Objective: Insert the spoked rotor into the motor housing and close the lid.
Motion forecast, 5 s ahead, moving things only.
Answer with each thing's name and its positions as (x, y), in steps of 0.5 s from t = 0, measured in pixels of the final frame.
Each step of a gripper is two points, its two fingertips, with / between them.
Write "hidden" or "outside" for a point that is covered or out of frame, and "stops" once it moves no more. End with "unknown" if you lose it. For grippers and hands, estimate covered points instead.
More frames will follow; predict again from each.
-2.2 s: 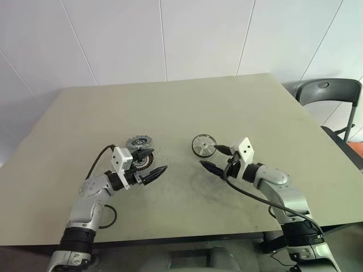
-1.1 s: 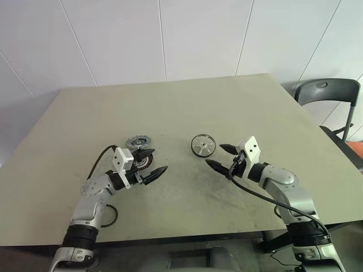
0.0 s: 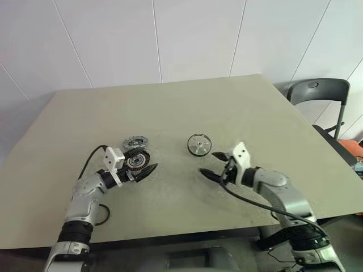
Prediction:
motor housing with copper coils: (137, 161) (134, 162) (130, 162) (127, 162) (130, 161) (137, 155) (134, 162) (141, 166) (152, 169) (154, 171) (153, 173)
grey round motor lid: (136, 143) (133, 143) (129, 145) (127, 145) (130, 145) (157, 142) (160, 152) (165, 155) (172, 156) stops
spoked rotor: (199, 145) (197, 145) (192, 144) (189, 144) (189, 144) (189, 144) (186, 143) (188, 143) (190, 142) stops
left gripper: (145, 148)/(158, 164) (129, 135)/(146, 149) (117, 126)/(137, 138) (110, 125)/(131, 134) (106, 126)/(128, 134) (108, 125)/(129, 134) (108, 125)/(129, 133) (110, 124)/(131, 133) (113, 124)/(133, 133) (114, 123)/(135, 132) (119, 127)/(139, 137)
right gripper: (212, 154)/(199, 169) (173, 154)/(164, 174) (145, 156)/(141, 178) (137, 158)/(134, 179) (139, 159)/(137, 174) (144, 154)/(140, 168) (142, 158)/(137, 174) (150, 162)/(145, 177) (160, 164)/(156, 180) (164, 163)/(160, 177) (183, 156)/(180, 165)

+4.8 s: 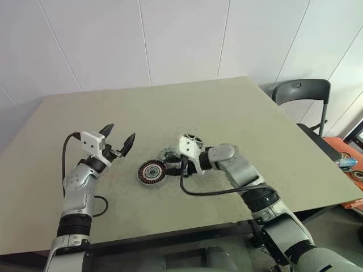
small metal ring: hidden hidden (227, 168) (227, 169) hidden hidden hidden hidden hidden hidden (152, 172)
left gripper: (114, 124)/(135, 133) (126, 130)/(146, 142) (135, 131)/(154, 144) (131, 142)/(149, 154) (130, 146)/(147, 159) (133, 141)/(151, 154) (130, 141)/(149, 154) (128, 144)/(146, 156) (126, 145)/(144, 157) (126, 144)/(144, 156) (125, 142)/(143, 154)
right gripper: (163, 161)/(163, 172) (213, 148)/(206, 155) (233, 163)/(226, 169) (228, 164)/(222, 169) (225, 168)/(222, 171) (183, 147)/(179, 151) (165, 154)/(162, 158) (158, 164)/(156, 168) (154, 170)/(152, 174) stops

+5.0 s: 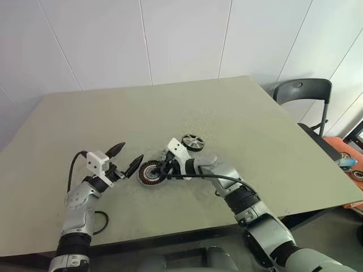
spoked rotor: (193, 143) (192, 143) (191, 143) (191, 143) (190, 143) (189, 142) (187, 140) (185, 138) (164, 146) (154, 160) (150, 168)
left gripper: (125, 142)/(143, 154) (125, 144)/(143, 157) (126, 146)/(143, 160) (129, 151)/(145, 166) (141, 157)/(157, 173) (144, 154)/(161, 170) (140, 149)/(157, 164) (136, 143)/(153, 158) (131, 152)/(146, 167) (126, 162)/(139, 177) (123, 165)/(136, 179)
right gripper: (153, 169)/(151, 172) (155, 165)/(153, 168) (159, 159)/(157, 162) (168, 150)/(165, 155) (181, 144)/(179, 155) (185, 143)/(183, 154) (183, 143)/(180, 151) (180, 143)/(178, 147) (161, 154)/(158, 157) (154, 166)/(151, 171) (152, 172)/(148, 180)

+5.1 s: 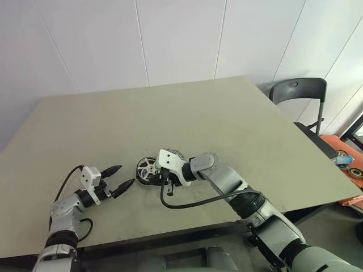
left gripper: (122, 165)/(135, 179) (117, 158)/(129, 171) (123, 168)/(136, 184) (121, 168)/(134, 184) (121, 158)/(135, 175) (122, 149)/(136, 166) (122, 154)/(136, 170) stops
right gripper: (152, 173)/(148, 181) (151, 174)/(147, 192) (148, 169)/(147, 183) (150, 165)/(152, 178) (150, 166)/(153, 178) (148, 166)/(152, 177) (148, 163)/(152, 172) (157, 159)/(157, 173) (167, 158)/(161, 181) (161, 170)/(157, 192) (158, 165)/(156, 183)

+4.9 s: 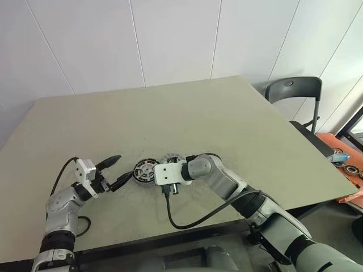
motor housing with copper coils: (147, 172) (150, 169) (151, 172) (151, 177) (153, 178) (155, 178) (154, 178) (153, 178) (154, 178) (158, 179) (160, 180)
grey round motor lid: (174, 163) (178, 168) (180, 171) (182, 174) (184, 176) (184, 175) (184, 175) (182, 175) (182, 169) (178, 157) (170, 157)
spoked rotor: (147, 171) (150, 168) (151, 170) (151, 176) (153, 177) (155, 176) (154, 176) (153, 177) (154, 177) (159, 176) (160, 177)
right gripper: (158, 166)/(156, 184) (159, 163)/(157, 182) (160, 166)/(158, 187) (162, 172)/(160, 194) (156, 161)/(152, 170) (180, 179)/(176, 185) (179, 181)/(183, 186) (180, 191)/(185, 195) (181, 177)/(185, 182) (181, 166)/(184, 169) (178, 165)/(180, 169)

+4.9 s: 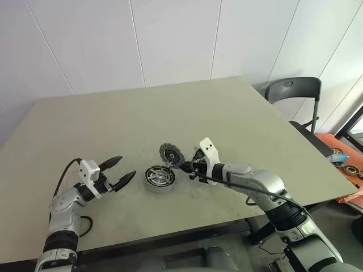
grey round motor lid: (172, 155) (164, 163) (161, 180) (161, 181) (160, 182) (158, 181) (157, 179) (159, 176) stops
right gripper: (179, 165)/(181, 168) (176, 163)/(174, 170) (179, 169)/(176, 185) (166, 155)/(158, 176) (160, 168)/(153, 189) (157, 168)/(151, 186) (156, 166)/(150, 184) (159, 164)/(152, 181) (162, 162)/(154, 178) stops

